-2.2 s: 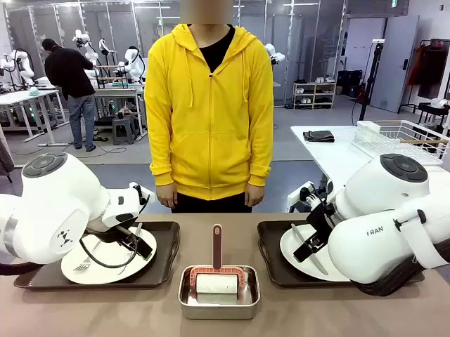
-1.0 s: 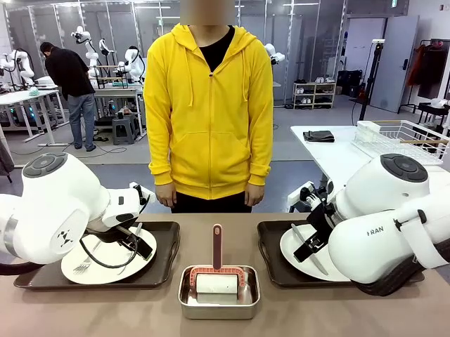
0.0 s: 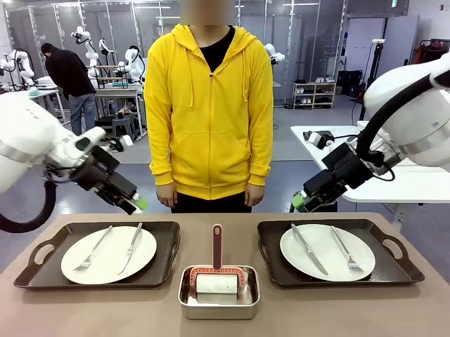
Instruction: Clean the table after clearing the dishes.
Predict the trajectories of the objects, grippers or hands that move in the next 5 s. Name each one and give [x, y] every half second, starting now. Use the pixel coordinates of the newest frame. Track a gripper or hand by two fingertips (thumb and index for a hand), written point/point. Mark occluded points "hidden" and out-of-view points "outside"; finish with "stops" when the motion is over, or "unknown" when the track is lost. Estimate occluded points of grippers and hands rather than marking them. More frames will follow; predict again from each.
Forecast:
dark brown tray: [103, 255] [103, 255] [103, 255] [103, 255] [103, 255] [103, 255] [103, 255] [103, 255] [103, 255] [109, 250] [150, 222]
white plate: [109, 255] [109, 255] [109, 255] [109, 255] [109, 255] [109, 255] [109, 255] [109, 255] [109, 255] [115, 250] [155, 221]
silver fork: [92, 251] [92, 251] [92, 251] [92, 251] [92, 251] [92, 251] [92, 251] [92, 251] [92, 251] [98, 246] [140, 218]
silver table knife: [131, 249] [131, 249] [131, 249] [131, 249] [131, 249] [131, 249] [131, 249] [131, 249] [131, 249] [135, 244] [167, 217]
hand on the left: [176, 203]/[172, 208] [176, 203]/[172, 208] [176, 203]/[173, 208] [176, 203]/[173, 208] [176, 203]/[173, 208] [175, 201]/[173, 207] [159, 196]/[157, 201] [113, 200]/[110, 206] [60, 225]/[55, 231] [70, 230]/[60, 231] [109, 209]/[100, 210]
hand on the right: [246, 204]/[250, 207] [246, 204]/[249, 207] [245, 204]/[249, 207] [245, 204]/[248, 207] [245, 204]/[248, 207] [248, 205]/[251, 209] [239, 203]/[242, 207] [206, 206]/[210, 213] [173, 228]/[181, 235] [178, 228]/[185, 232] [203, 204]/[210, 206]
robot's left gripper: [144, 207]/[133, 211] [96, 183]/[96, 201] [42, 184]/[43, 206] outside outside stops
robot's right gripper: [306, 209]/[294, 203] [318, 210]/[316, 190] [371, 218]/[369, 193] [441, 222]/[443, 194] outside stops

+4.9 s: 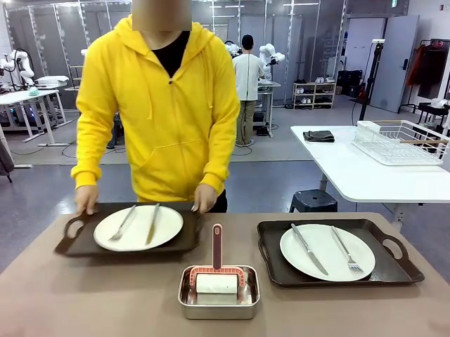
dark brown tray: [133, 229] [217, 195] [300, 161] [332, 149] [338, 151] [341, 153] stops
white plate: [139, 228] [219, 194] [299, 159] [328, 148] [335, 149] [338, 151] stops
silver fork: [122, 225] [209, 194] [295, 163] [327, 152] [333, 153] [336, 154] [336, 154] [336, 154] [336, 154] [338, 131] [342, 111]
silver table knife: [153, 224] [224, 190] [295, 157] [321, 146] [329, 147] [333, 149] stops
dark gray cloth: [319, 136] [319, 136] [319, 136] [319, 136] [319, 136] [319, 136] [319, 136] hidden hidden [333, 112] [339, 108]
hand on the left: [90, 213]/[81, 213] [186, 193]/[179, 196] [282, 173]/[276, 178] [332, 164]/[326, 170] [341, 163]/[335, 169] [337, 164]/[332, 170] [320, 173]/[316, 178] [322, 168]/[317, 172] [335, 155]/[331, 158] [342, 131]/[341, 135] [341, 113]/[340, 118]
hand on the right: [194, 210]/[202, 213] [238, 179]/[244, 180] [281, 149]/[287, 147] [298, 136]/[301, 135] outside outside [314, 132]/[319, 131] outside outside outside [324, 103]/[330, 100]
robot's left gripper: outside outside outside outside outside [27, 149]/[24, 162] [106, 160]/[107, 161] [143, 196]/[150, 187] [146, 213]/[156, 203] [147, 212]/[157, 202] [186, 214]/[196, 200]

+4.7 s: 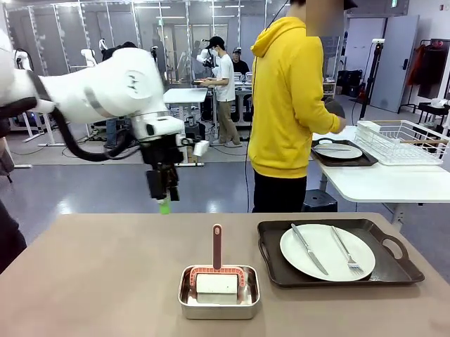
silver fork: [340, 119] [341, 108] [336, 104] [333, 105] [350, 110] [367, 121] hidden hidden hidden hidden hidden
silver table knife: [333, 149] [333, 149] [333, 149] [333, 149] [333, 149] [333, 149] [333, 149] [333, 149] hidden hidden [337, 117]
pink lint roller: [217, 269] [217, 269] [217, 269] [217, 269] [217, 269] [217, 269] [217, 269] [217, 268] [213, 244] [203, 213] [180, 212]
dark gray cloth: [333, 112] [340, 107] [334, 108] [332, 102] hidden [316, 110] hidden hidden hidden hidden [338, 114]
hand on the left: [345, 121]/[345, 126] [338, 110]/[338, 115] [332, 110]/[332, 115] [325, 107]/[325, 112] [347, 107]/[347, 112] [371, 110]/[369, 118] [367, 126]/[364, 134] [339, 142]/[336, 146] [329, 136]/[327, 140] [335, 120]/[333, 127] [333, 117]/[332, 123]
hand on the right: outside [324, 103]/[330, 100] outside [321, 100]/[328, 98] outside [314, 111]/[320, 112] outside outside outside outside outside
robot's left gripper: [162, 213]/[173, 201] [190, 215]/[200, 202] [202, 226]/[211, 214] [213, 245]/[221, 235] [215, 252]/[223, 241] [215, 254]/[221, 246] [217, 254]/[219, 251] [217, 254]/[218, 252] [218, 235]/[219, 233] [200, 193]/[198, 192] [173, 195]/[167, 196]

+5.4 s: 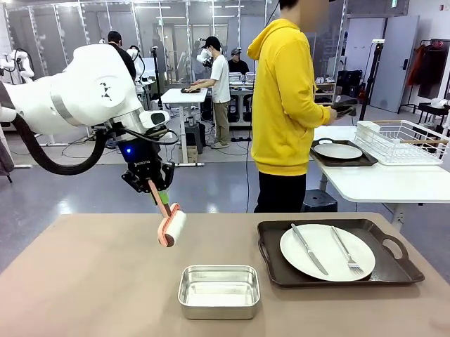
white plate: [338, 151] [338, 151] [338, 151] [338, 151] [338, 151] [338, 151] [338, 151] [338, 148] [340, 133] [342, 124] [341, 122]
silver table knife: [341, 112] [337, 118] [333, 110] [353, 111] [368, 118] [368, 126] hidden hidden hidden hidden hidden
pink lint roller: [167, 217] [166, 218] [162, 217] [159, 223] [158, 229] [157, 236] [156, 243] [153, 245] [140, 247] [120, 247] [100, 248]
dark gray cloth: [342, 109] [339, 114] [335, 105] [326, 110] [321, 115] [321, 114] hidden [334, 150] [336, 126] [339, 111] [342, 112]
hand on the left: [337, 112]/[335, 118] [336, 116]/[334, 122] [332, 116]/[331, 123] [356, 108]/[354, 115] [375, 106]/[371, 113] [374, 119]/[369, 127] [359, 141]/[357, 148] [346, 148]/[343, 155] [344, 131]/[340, 138] [343, 121]/[339, 127] [341, 120]/[337, 127]
hand on the right: outside outside [323, 103]/[329, 102] [320, 110]/[327, 111] [318, 115]/[325, 117] [316, 113]/[323, 116] outside outside [323, 105]/[328, 105] [324, 106]/[329, 106] [325, 107]/[331, 107]
robot's left gripper: [165, 202]/[158, 203] [163, 202]/[156, 203] [161, 202]/[155, 203] [147, 208]/[141, 211] [149, 217]/[145, 221] [145, 225]/[142, 229] [146, 233]/[143, 237] [144, 237]/[141, 241] [129, 238]/[126, 242] [109, 238]/[106, 243] [85, 240]/[82, 244]

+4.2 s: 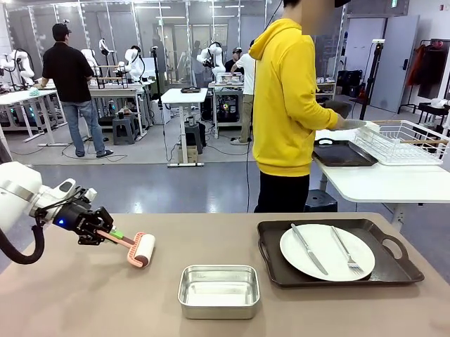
white plate: [342, 124] [341, 123] [341, 122] [342, 120] [350, 126] [342, 121] [385, 99] [417, 105] [418, 121] [417, 125] [417, 128]
pink lint roller: [132, 247] [112, 247] [92, 248] [73, 248] [56, 249] [53, 248] [49, 234] [55, 210] [67, 209] stops
dark gray cloth: [337, 110] [340, 111] [343, 113] [349, 114] [340, 119] hidden hidden [328, 115] [330, 114] [325, 121] [321, 128]
hand on the left: [344, 121]/[340, 128] [342, 121]/[339, 127] [340, 120]/[337, 126] [339, 119]/[336, 125] [345, 123]/[341, 129] [342, 116]/[340, 124] [381, 100]/[376, 108] [419, 96]/[415, 106] [423, 108]/[418, 119] [403, 120]/[396, 130] [383, 133]/[374, 141]
hand on the right: [323, 105]/[328, 105] [324, 106]/[330, 106] [326, 107]/[332, 108] [329, 108]/[336, 110] outside outside outside [329, 115]/[336, 119] [328, 111]/[335, 116] outside outside
robot's left gripper: [121, 238]/[118, 243] [99, 239]/[95, 243] [79, 240]/[75, 244] [59, 240]/[55, 244] [43, 239]/[39, 243] [40, 237]/[35, 241] [37, 224]/[31, 227] [47, 194]/[39, 196] [61, 194]/[54, 196] stops

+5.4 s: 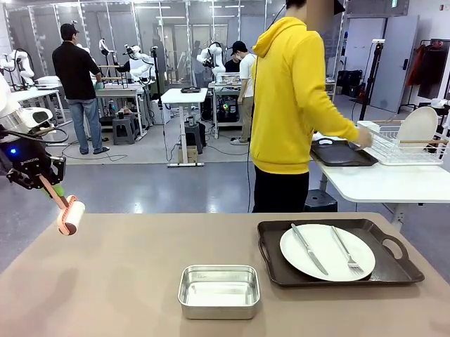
pink lint roller: [65, 209] [109, 206] [153, 203] [177, 229] [191, 245] [199, 252] [209, 260] [215, 266] stops
hand on the left: [368, 143]/[357, 150] [329, 159]/[326, 164] [290, 175]/[295, 178] [284, 176]/[289, 179] [287, 173]/[293, 176] [281, 171]/[287, 174] [247, 177]/[251, 181] [194, 190]/[193, 196] [171, 191]/[167, 197] [177, 196]/[175, 202] [174, 202]/[172, 207]
hand on the right: outside outside outside outside outside outside [285, 164]/[285, 170] [271, 179]/[272, 184] [255, 186]/[258, 191] [252, 197]/[255, 204] [247, 204]/[250, 209]
robot's left gripper: [58, 194]/[51, 196] [104, 181]/[98, 180] [149, 189]/[146, 186] [187, 226]/[187, 221] [188, 229]/[189, 223] [192, 235]/[193, 230] [215, 248]/[216, 243] [218, 254]/[219, 250] stops

